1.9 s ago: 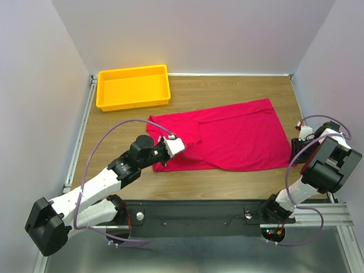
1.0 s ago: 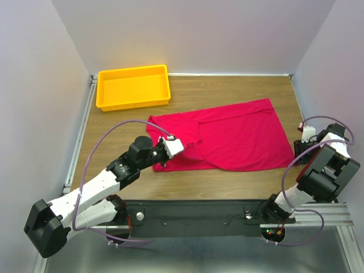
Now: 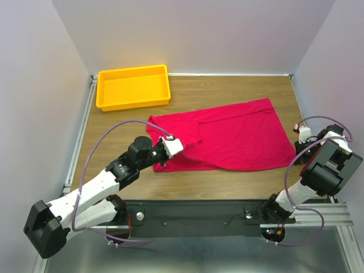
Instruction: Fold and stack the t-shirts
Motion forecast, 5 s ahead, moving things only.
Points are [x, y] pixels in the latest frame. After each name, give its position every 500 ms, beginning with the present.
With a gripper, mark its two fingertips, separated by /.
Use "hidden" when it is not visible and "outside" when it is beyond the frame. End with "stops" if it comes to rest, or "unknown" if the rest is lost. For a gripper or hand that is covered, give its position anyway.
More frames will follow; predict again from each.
robot's left gripper: [178, 148]/[178, 148] [175, 144]/[175, 144] [170, 142]/[170, 142] [167, 135]/[167, 135] [166, 128]/[166, 128] [166, 128]/[166, 128] [166, 127]/[166, 127] [168, 126]/[168, 126] stops
robot's right gripper: [296, 164]/[296, 164] [297, 152]/[297, 152] [293, 139]/[293, 139] [286, 133]/[286, 133] [283, 130]/[283, 130] [281, 129]/[281, 129] [282, 128]/[282, 128] [283, 128]/[283, 128] [281, 125]/[284, 126] [282, 114]/[284, 115] [268, 124]/[271, 124]

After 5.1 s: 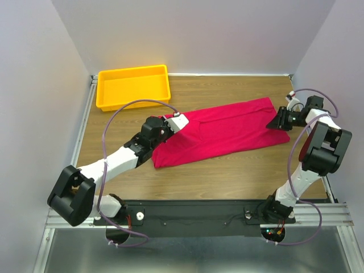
robot's left gripper: [169, 124]/[169, 124] [169, 123]/[169, 123] [170, 124]/[170, 124] [171, 120]/[171, 120] [174, 120]/[174, 120] [176, 119]/[176, 119] [175, 121]/[175, 121] [169, 126]/[169, 126] [169, 127]/[169, 127] [168, 129]/[168, 129] [166, 138]/[166, 138]
robot's right gripper: [266, 127]/[268, 127] [233, 136]/[234, 135] [223, 144]/[224, 143] [224, 146]/[224, 145] [223, 146]/[224, 145] [222, 146]/[224, 144] [216, 132]/[219, 129] [188, 127]/[189, 123] [186, 127]/[188, 122] [183, 134]/[183, 127] [180, 136]/[178, 128]

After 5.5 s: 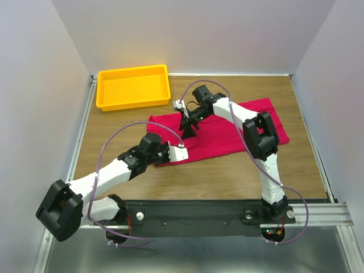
robot's left gripper: [170, 152]/[170, 152] [161, 143]/[166, 156] [140, 125]/[156, 133] [139, 126]/[156, 132] [140, 127]/[157, 132] [146, 130]/[161, 132] [148, 141]/[160, 137] [156, 147]/[164, 143] [163, 159]/[170, 156] stops
robot's right gripper: [181, 140]/[179, 131] [184, 140]/[183, 132] [180, 137]/[181, 130] [178, 139]/[179, 133] [178, 138]/[178, 137] [177, 133]/[177, 133] [190, 125]/[190, 125] [195, 127]/[195, 127] [197, 122]/[197, 122] [201, 122]/[201, 122] [203, 122]/[203, 122]

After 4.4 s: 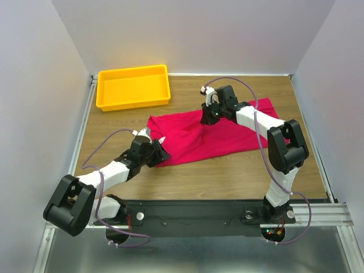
robot's right gripper: [201, 122]/[201, 122] [202, 122]/[202, 122] [206, 131]/[206, 131] [203, 134]/[203, 134] [203, 135]/[203, 135] [203, 139]/[203, 139] [205, 147]/[208, 142] [188, 130]/[191, 127] [186, 133]/[189, 130] [186, 135]/[187, 134] [183, 123]/[183, 123]

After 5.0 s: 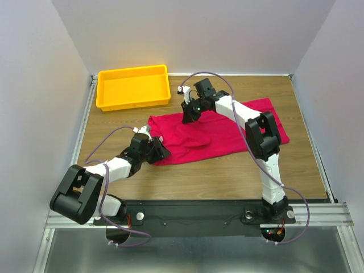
red t-shirt: [217, 132] [217, 132] [217, 132] [217, 132] [217, 132] [217, 132] [217, 132] [222, 135] [246, 148] [251, 151] [251, 151]
robot's left gripper: [162, 156]/[170, 153] [163, 155]/[170, 152] [163, 155]/[170, 152] [150, 145]/[163, 141] [149, 163]/[160, 156] [150, 163]/[161, 156] [152, 162]/[161, 156] [145, 154]/[154, 148] [145, 154]/[154, 150] [144, 147]/[154, 142] [144, 145]/[154, 141]
robot's right gripper: [183, 123]/[183, 123] [177, 116]/[177, 116] [177, 116]/[179, 114] [209, 117]/[213, 113] [265, 124]/[273, 123] [278, 135]/[287, 136] [280, 140]/[282, 140] [289, 150]/[289, 150] [310, 178]/[315, 178] [278, 138]/[289, 133] [211, 117]/[215, 109]

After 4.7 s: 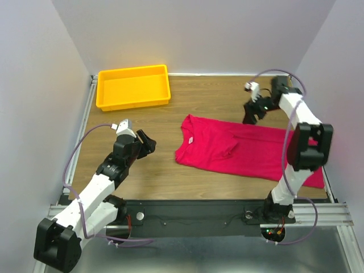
red t-shirt: [251, 151] [251, 151] [251, 151] [251, 151] [248, 144] [242, 131] [241, 126] stops
robot's left gripper: [144, 145]/[155, 142] [143, 145]/[153, 141] [143, 145]/[153, 141] [143, 146]/[153, 142] [143, 147]/[153, 143] [145, 146]/[155, 142] [151, 143]/[161, 140] [161, 136]/[170, 133] [186, 124]/[194, 119] [191, 122]/[195, 120] [193, 119]/[193, 119]
robot's right gripper: [242, 122]/[248, 115] [202, 120]/[205, 112] [195, 122]/[198, 115] [193, 121]/[194, 120] [195, 112]/[195, 112] [201, 81]/[201, 81] [207, 78]/[209, 78] [215, 69]/[229, 67] [254, 114]/[270, 109] [255, 124]/[271, 119] [255, 125]/[271, 120]

